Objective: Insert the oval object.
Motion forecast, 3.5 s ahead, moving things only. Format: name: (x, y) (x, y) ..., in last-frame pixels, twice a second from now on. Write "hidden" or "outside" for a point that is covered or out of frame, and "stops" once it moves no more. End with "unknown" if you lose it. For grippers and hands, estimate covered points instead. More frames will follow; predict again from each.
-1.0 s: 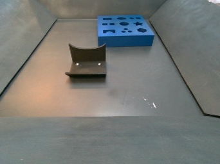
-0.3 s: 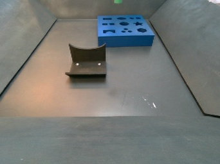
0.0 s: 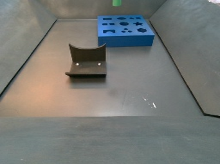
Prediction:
green oval peg: (117, 3) (115, 3) (117, 7) (120, 8) (121, 9) (122, 9) (123, 9) (124, 10)

